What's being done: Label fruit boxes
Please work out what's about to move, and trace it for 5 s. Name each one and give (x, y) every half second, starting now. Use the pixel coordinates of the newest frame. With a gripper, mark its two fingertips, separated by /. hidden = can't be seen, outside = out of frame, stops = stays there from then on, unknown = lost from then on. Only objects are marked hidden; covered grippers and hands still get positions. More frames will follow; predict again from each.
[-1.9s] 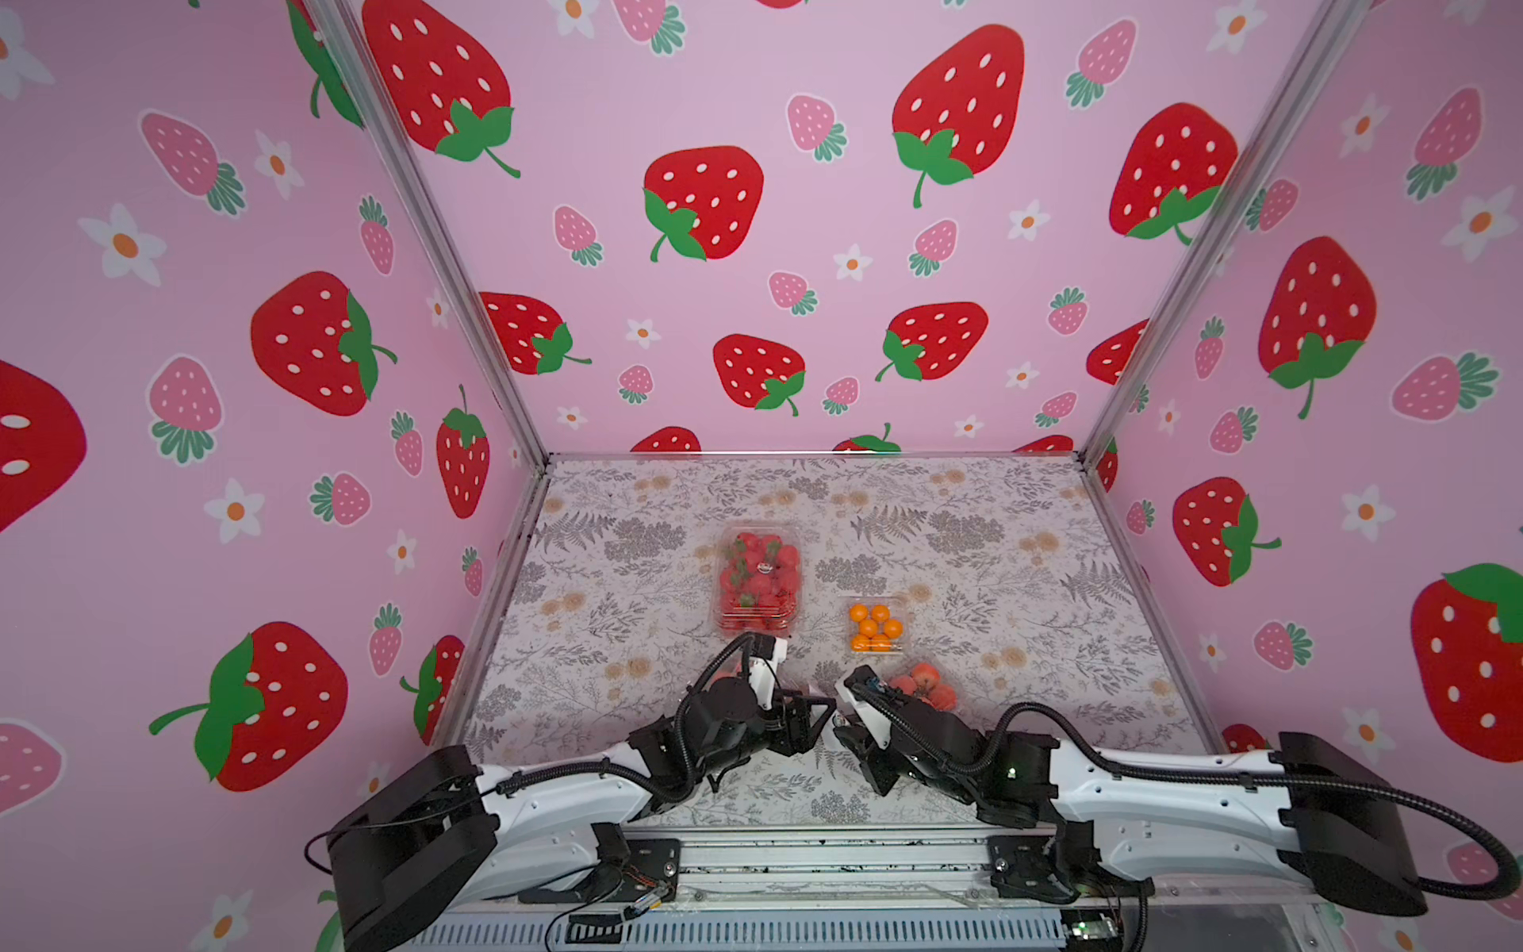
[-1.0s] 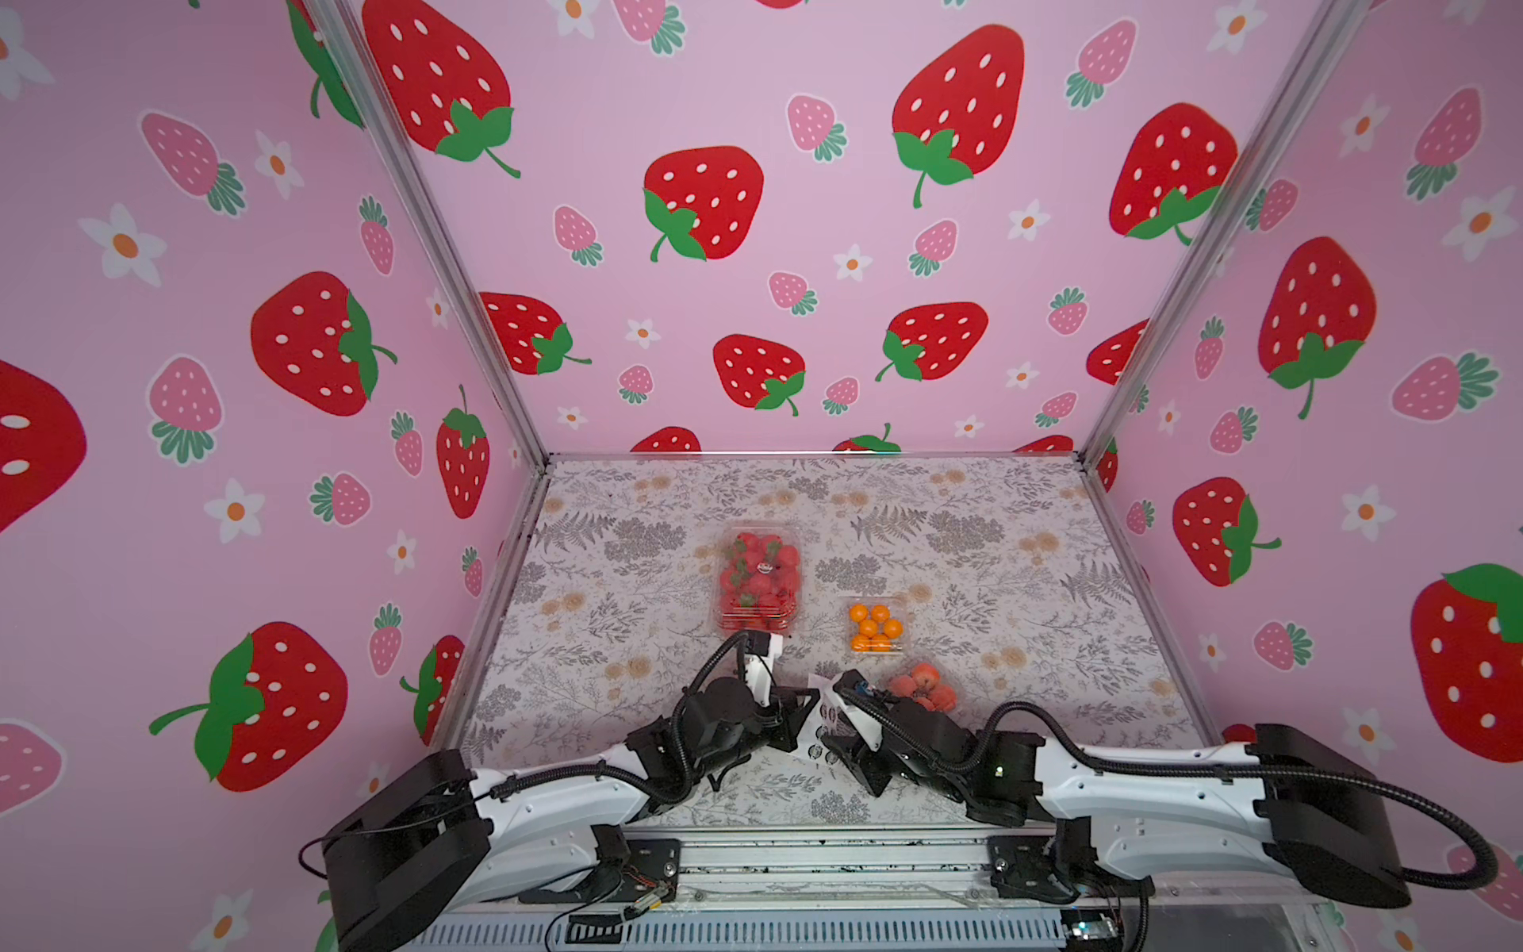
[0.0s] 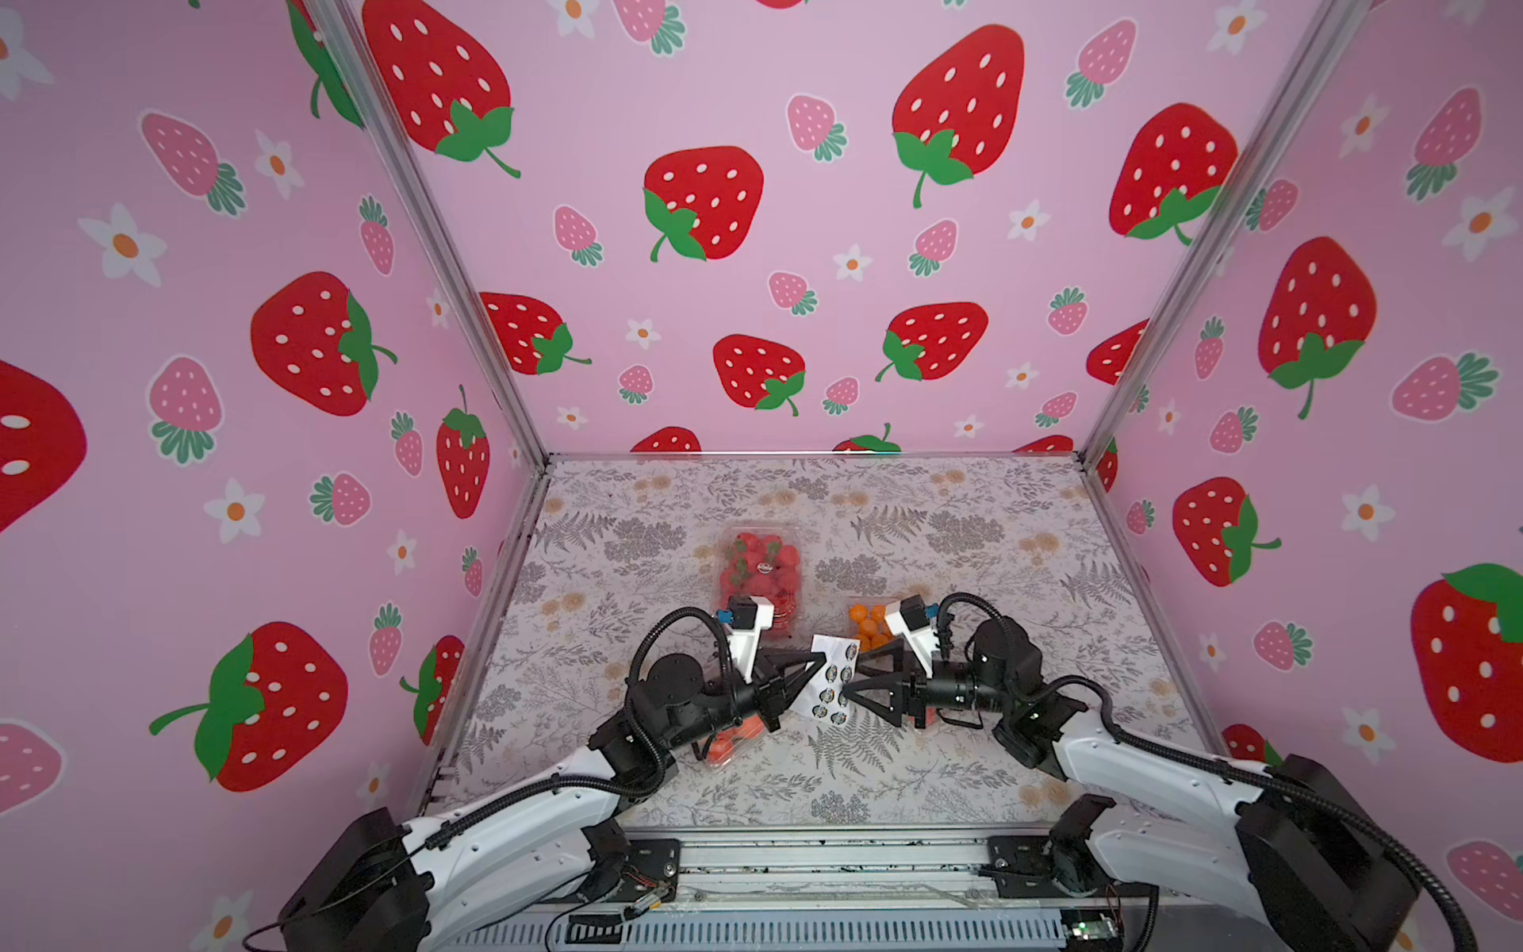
robot's left gripper: (823, 656)/(824, 657) (829, 656)/(830, 657) (826, 655)/(827, 656) (826, 654)/(827, 655) (819, 673)/(824, 682) (827, 690)/(828, 693) (829, 689)/(830, 693) (833, 689)/(833, 690) stops

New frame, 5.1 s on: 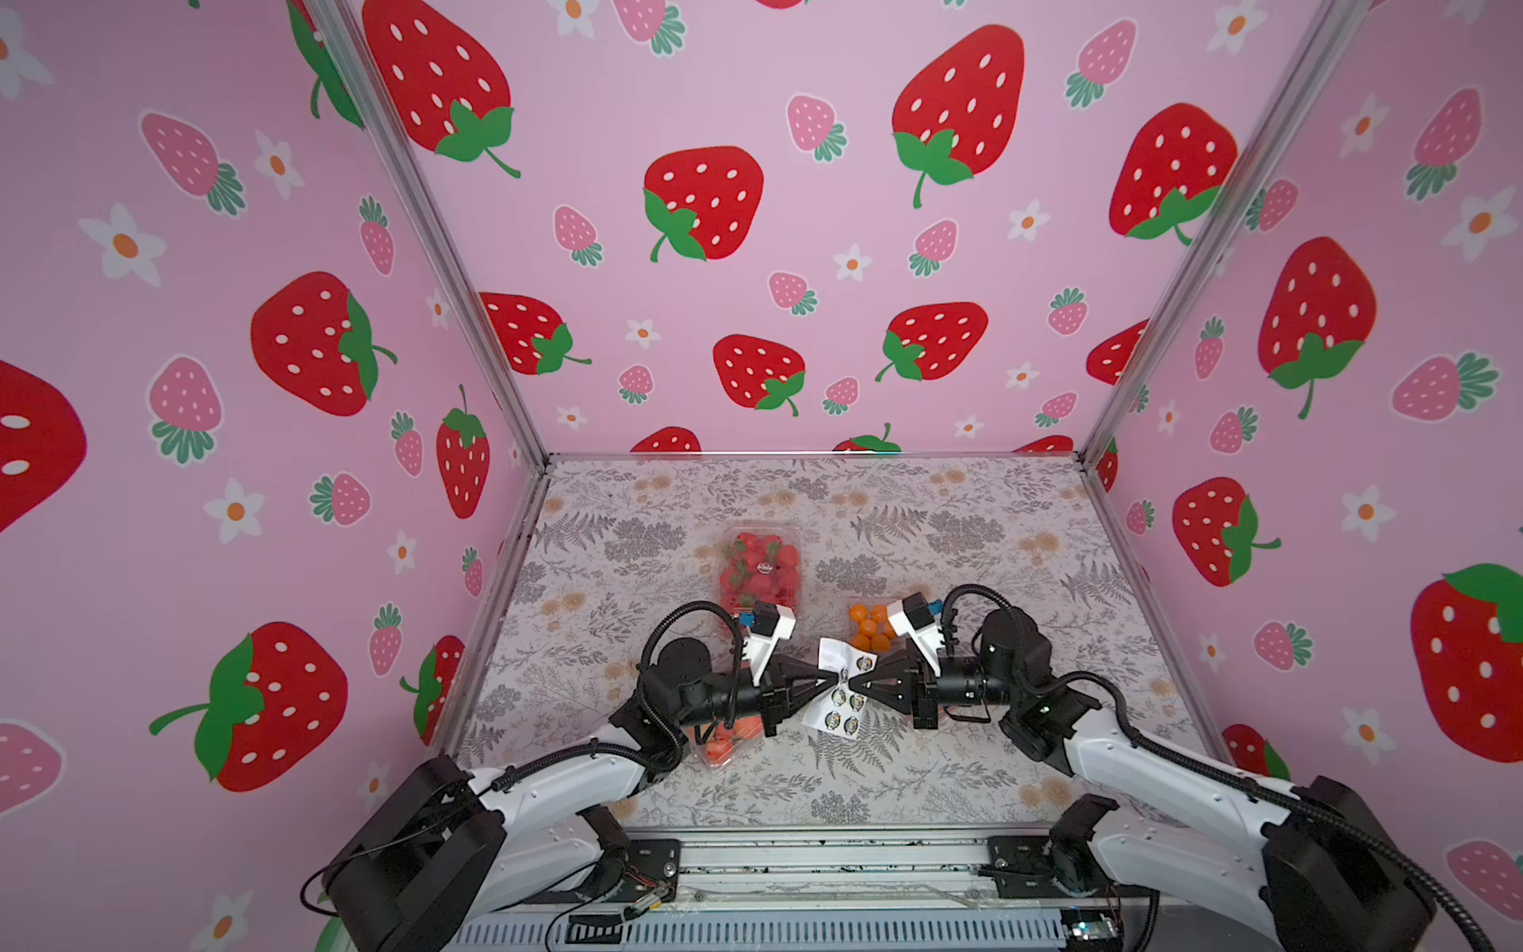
robot's right gripper: (848, 685)/(848, 684) (849, 684)/(849, 683) (848, 685)/(848, 684) (847, 687)/(847, 686) (846, 688)/(846, 687) (847, 685)/(847, 684) (845, 686)/(846, 685) (859, 659)/(883, 639) (835, 661)/(853, 645) (835, 655)/(838, 653) (856, 656)/(857, 654)

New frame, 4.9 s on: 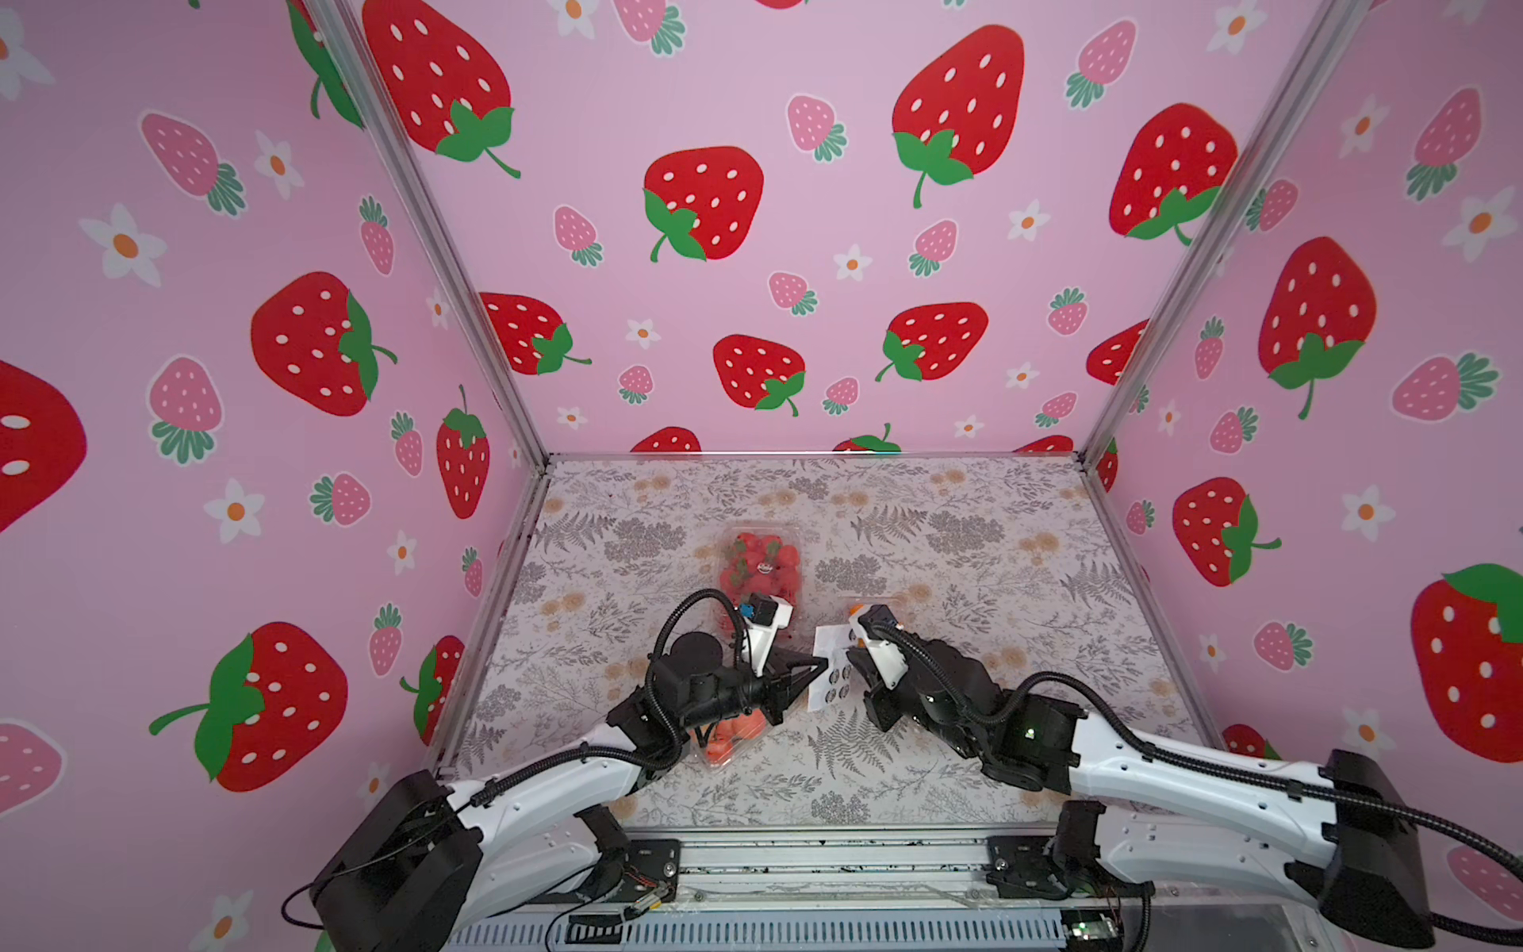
white sticker sheet: (830, 669) (835, 681) (840, 705) (838, 717) stops
robot's left gripper: (826, 663)/(827, 664) (832, 675)/(833, 675) (838, 705)/(839, 705) (822, 705)/(846, 715) (805, 686)/(857, 711) (831, 638)/(861, 649) (828, 631)/(859, 642) (830, 631)/(859, 640) (881, 597)/(882, 597) (875, 613)/(876, 613) (873, 619)/(874, 619)
robot's right gripper: (849, 654)/(850, 653) (870, 650)/(872, 649) (896, 631)/(897, 631) (899, 631)/(900, 631) (904, 619)/(905, 619) (887, 612)/(888, 611) (872, 619)/(874, 618) (859, 621)/(883, 611) (884, 605)/(885, 605) (879, 613)/(880, 612) (876, 616)/(877, 616)

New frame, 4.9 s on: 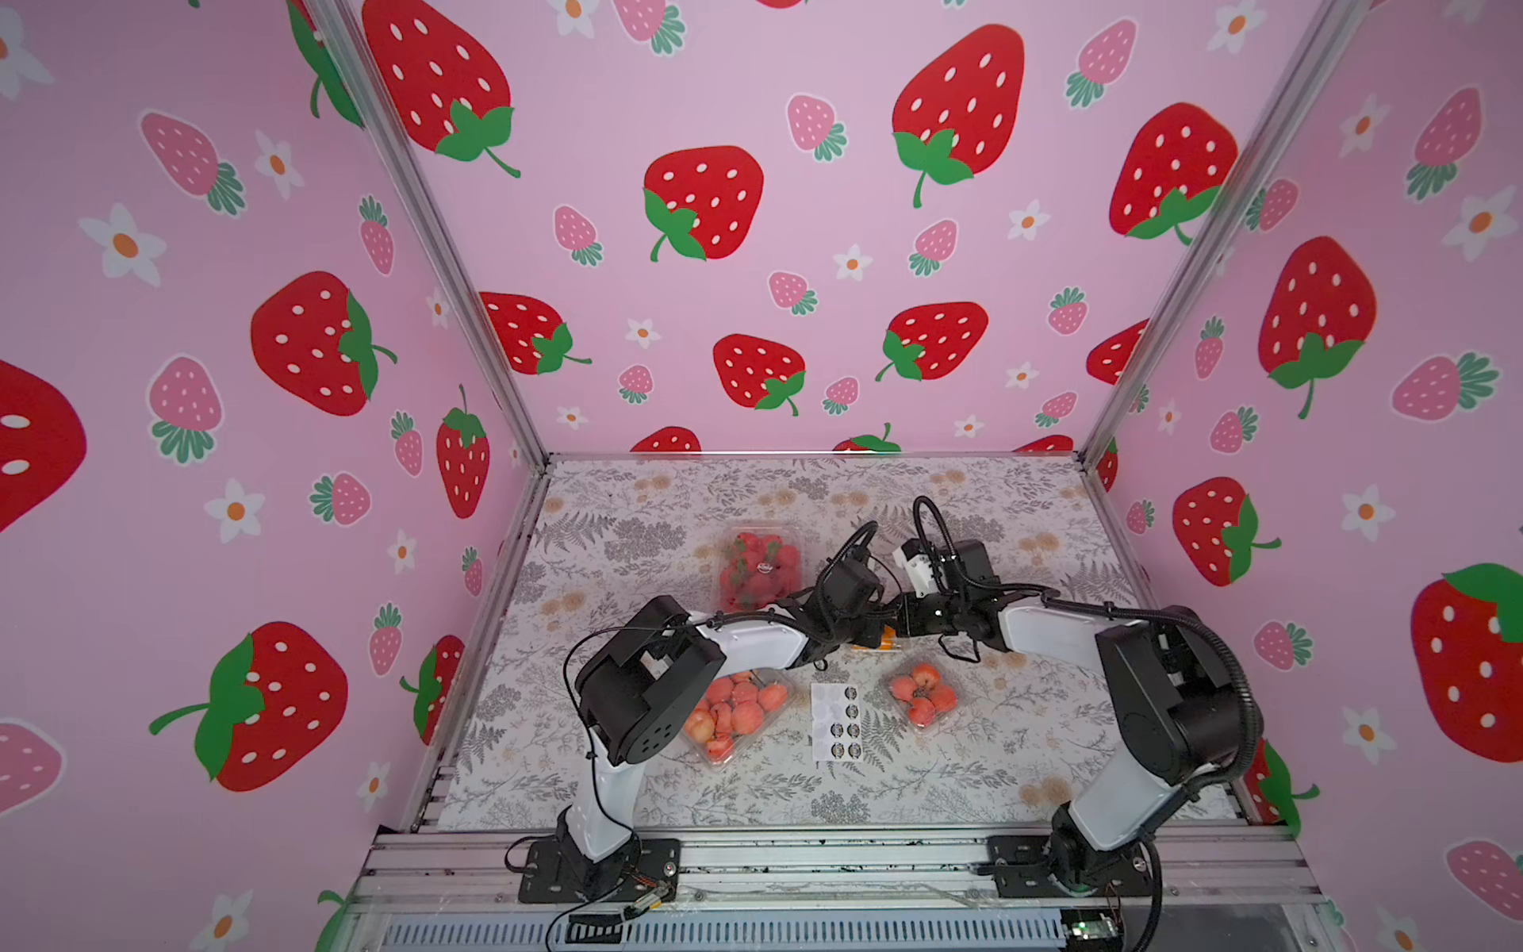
robot's left gripper: (875, 618)/(876, 618) (863, 615)/(864, 615) (834, 609)/(858, 616) (778, 662)/(828, 681) (773, 724)/(817, 744) (745, 730)/(796, 745) (720, 718)/(773, 729) (741, 696)/(792, 713) (752, 692)/(802, 710) (744, 681)/(795, 698) (740, 683)/(793, 699)
robot's right gripper: (876, 616)/(877, 616) (885, 610)/(887, 610) (875, 616)/(911, 606) (845, 683)/(897, 654) (815, 737)/(863, 703) (807, 740)/(856, 709) (802, 737)/(850, 708) (814, 742)/(851, 719) stops

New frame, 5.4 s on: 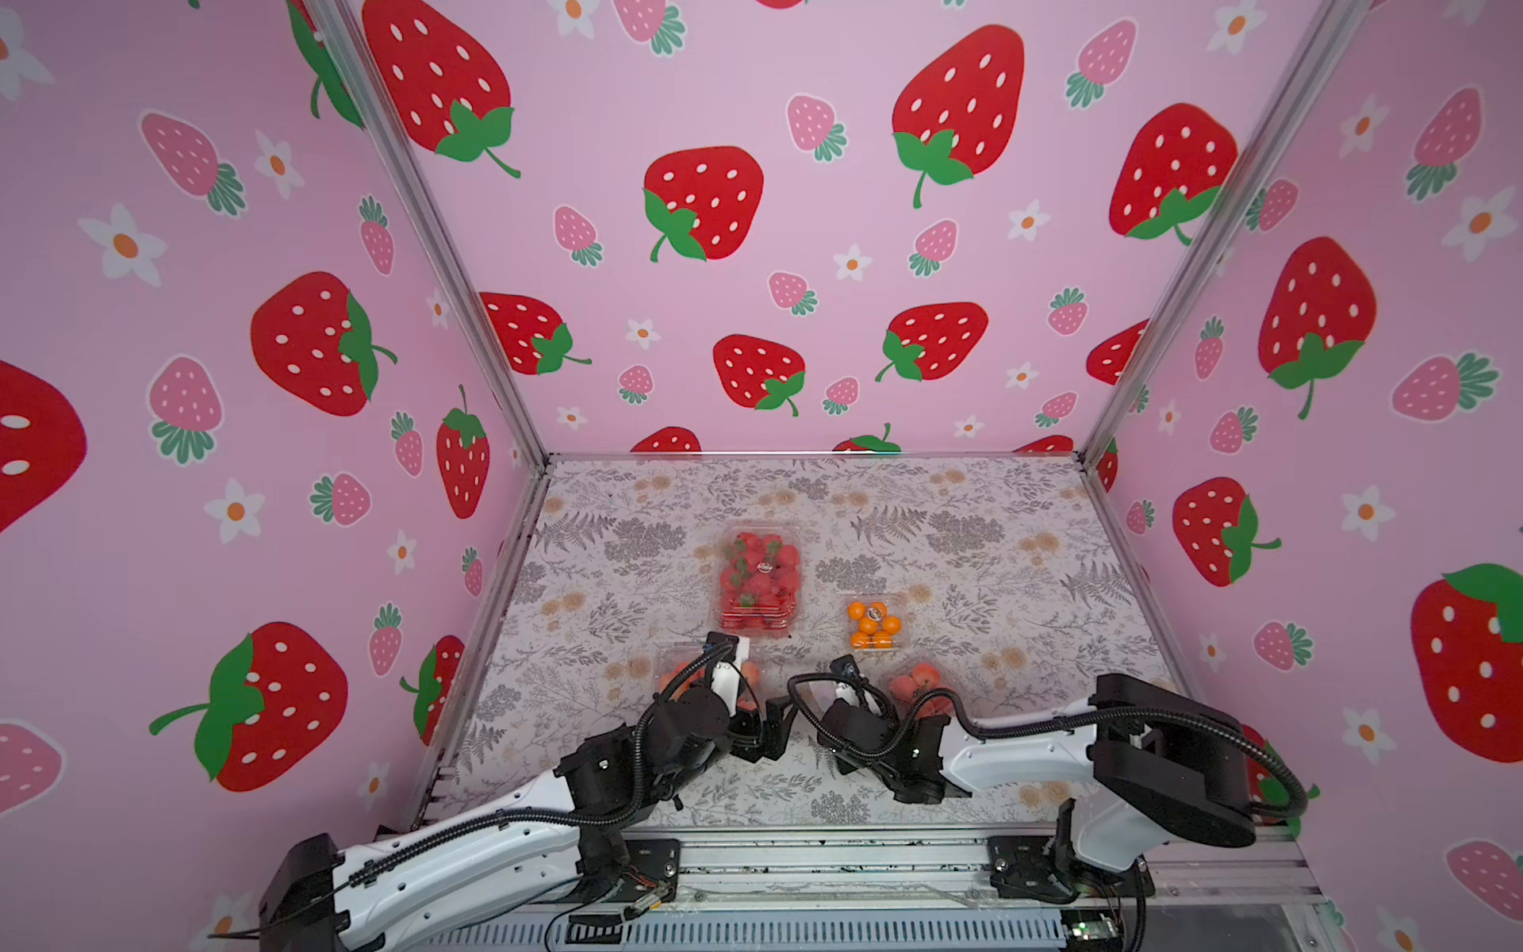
white sticker sheet: (835, 724) (832, 696) (830, 670) (829, 663) (831, 660) (849, 665) (864, 675) (866, 680) stops
robot's left gripper: (746, 683)/(799, 699) (763, 667)/(804, 675) (799, 669)/(836, 676) (820, 655)/(837, 658) (826, 654)/(827, 655) (851, 654)/(852, 655) (859, 671)/(859, 672) (859, 674)/(859, 675) (853, 663)/(865, 683) (869, 652)/(879, 673) (879, 667)/(881, 676)
robot's right gripper: (831, 728)/(857, 717) (839, 710)/(854, 700) (833, 682)/(849, 671) (828, 684)/(843, 672) (821, 686)/(861, 655) (872, 659)/(898, 629) (874, 668)/(880, 648) (889, 661)/(891, 653) stops

